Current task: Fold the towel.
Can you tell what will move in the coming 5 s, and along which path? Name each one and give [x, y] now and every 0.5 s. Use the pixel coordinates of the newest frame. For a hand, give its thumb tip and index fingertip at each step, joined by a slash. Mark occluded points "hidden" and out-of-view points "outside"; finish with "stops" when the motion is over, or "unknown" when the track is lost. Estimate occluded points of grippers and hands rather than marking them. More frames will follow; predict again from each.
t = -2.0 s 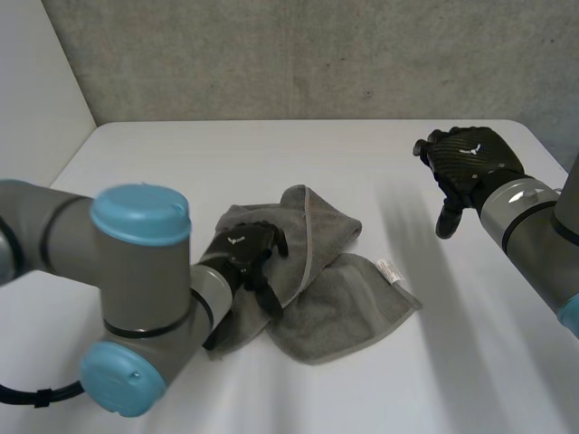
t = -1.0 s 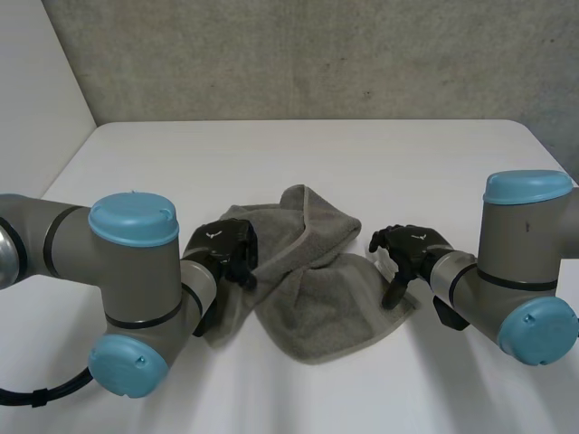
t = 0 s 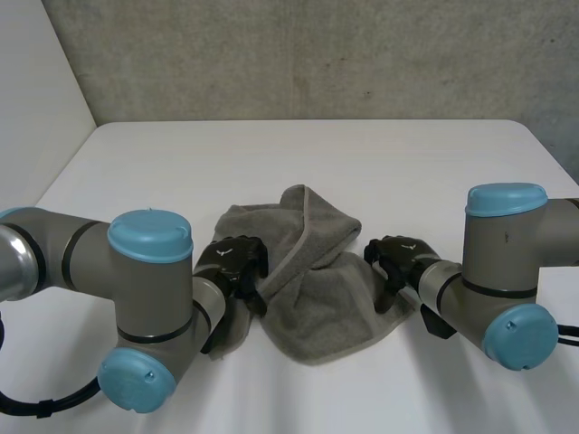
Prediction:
gray towel: [295, 278] [279, 214] [263, 149] [269, 139] [307, 211] [321, 241] [318, 242] [320, 223] [301, 184] [268, 111] [269, 145]
left black-gloved robot hand: [262, 313]/[264, 276] [208, 214]/[215, 184] [154, 115]/[165, 93] [135, 106]/[149, 87] [169, 229]/[181, 211] [181, 282]/[193, 264] [181, 288]/[192, 269] [170, 279]/[179, 260] [123, 195]/[129, 174] outside [152, 193]/[161, 184]
right black-gloved robot hand: [380, 310]/[368, 261] [389, 218]/[375, 180] [399, 126]/[383, 98] [424, 112]/[408, 91] [474, 215]/[459, 196] [456, 246]/[440, 225] [393, 228]/[376, 204] [367, 167]/[349, 141] [409, 83]/[388, 55] outside [401, 231]/[375, 205]

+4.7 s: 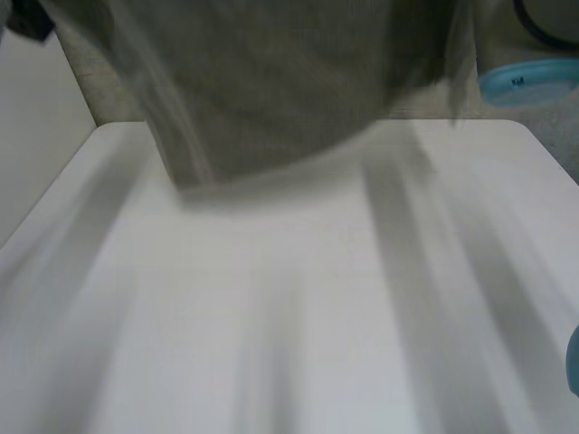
gray towel: [262, 68] [274, 197] [283, 214] [291, 232] [292, 233] [292, 224] [292, 220] [296, 225] [300, 253] [298, 258] [296, 258]
left black-gloved robot hand: outside [152, 193]/[161, 184] [156, 229]/[165, 219] [160, 265]/[169, 253] [160, 273]/[169, 260] [151, 270]/[160, 255] [139, 253]/[143, 240] [127, 225]/[132, 212] [127, 237]/[135, 226] [129, 243]/[137, 232] [131, 248]/[139, 237]
right black-gloved robot hand: outside [401, 231]/[375, 205] [428, 264]/[396, 225] [456, 297]/[418, 246] [457, 299]/[425, 260] [478, 278]/[456, 248] [496, 252]/[481, 233] [494, 249]/[472, 216] [464, 298]/[428, 236] [455, 322]/[415, 259] [452, 340]/[410, 283]

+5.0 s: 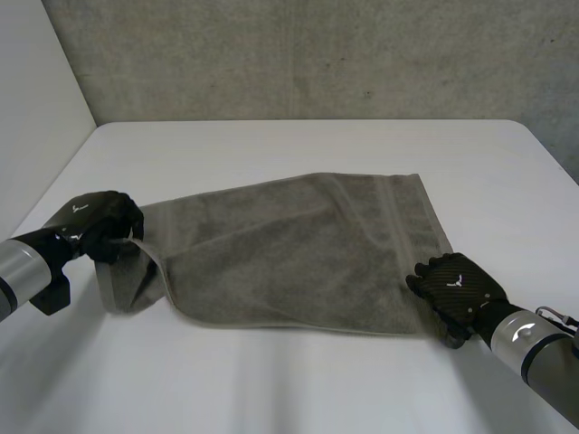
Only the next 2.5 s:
gray towel: [296, 258] [293, 255] [293, 254] [290, 250] [292, 243] [297, 247]
left black-gloved robot hand: [131, 248]/[139, 237] [133, 250]/[141, 239] [134, 252]/[142, 241] [132, 246]/[140, 235] [129, 221]/[135, 210] [137, 213]/[144, 203]
right black-gloved robot hand: [452, 340]/[410, 283] [459, 318]/[420, 270] [459, 318]/[423, 270] [468, 303]/[438, 263] [512, 242]/[491, 220] [511, 224]/[490, 205]

